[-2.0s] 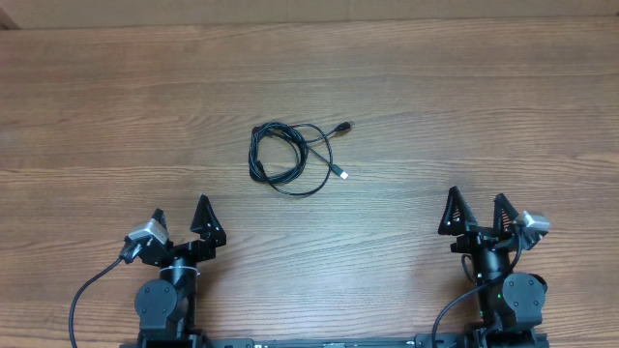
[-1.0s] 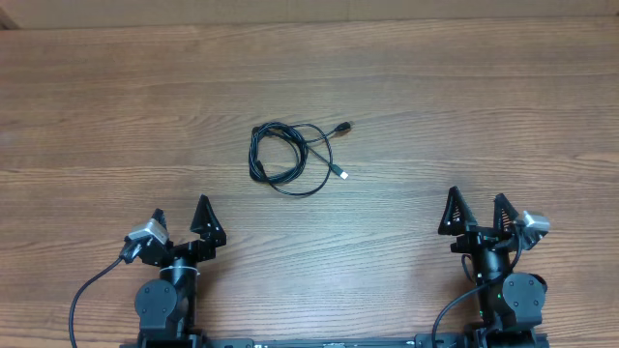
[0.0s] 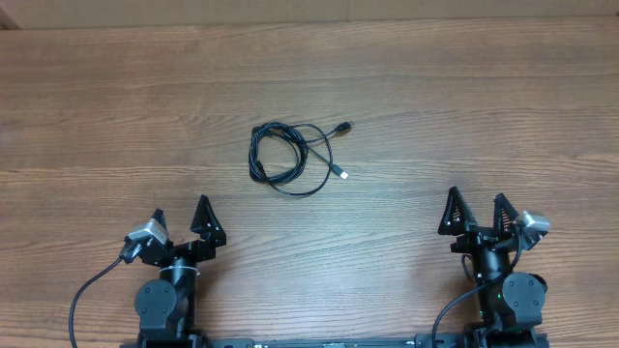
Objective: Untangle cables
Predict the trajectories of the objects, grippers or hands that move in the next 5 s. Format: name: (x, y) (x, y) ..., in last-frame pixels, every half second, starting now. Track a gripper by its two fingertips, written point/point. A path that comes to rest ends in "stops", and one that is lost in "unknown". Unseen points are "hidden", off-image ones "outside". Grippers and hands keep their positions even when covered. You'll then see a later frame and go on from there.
robot's left gripper: (162, 211)/(203, 197) (162, 211)/(203, 197) (163, 211)/(203, 197) (162, 211)/(203, 197) (159, 210)/(201, 196) (155, 213)/(201, 200) (156, 213)/(202, 201) (174, 195)/(223, 187) (207, 175)/(251, 169) (242, 174)/(248, 172) (240, 179)/(247, 177)

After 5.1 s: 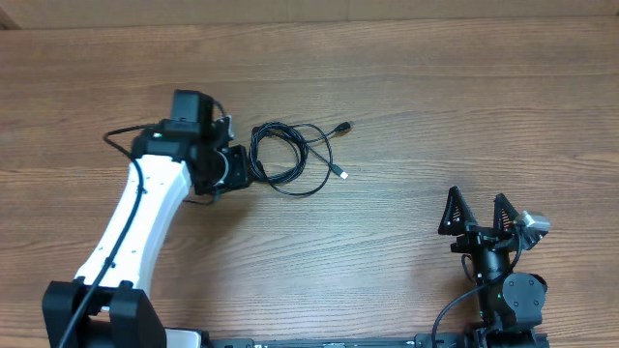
black coiled cable bundle: (289, 157) (289, 157) (289, 157) (289, 157) (289, 157) (289, 157) (289, 157) (289, 157) (289, 157) (295, 173) (300, 188)
robot's left gripper: (240, 182)/(254, 178) (263, 185)/(296, 180) (284, 196)/(296, 194) (276, 198)/(302, 195) (274, 191)/(297, 189) (285, 188)/(286, 188) (277, 187)/(295, 185) (278, 179)/(286, 178) (246, 152)/(259, 148) (261, 170)/(261, 170) (264, 179)/(264, 179)

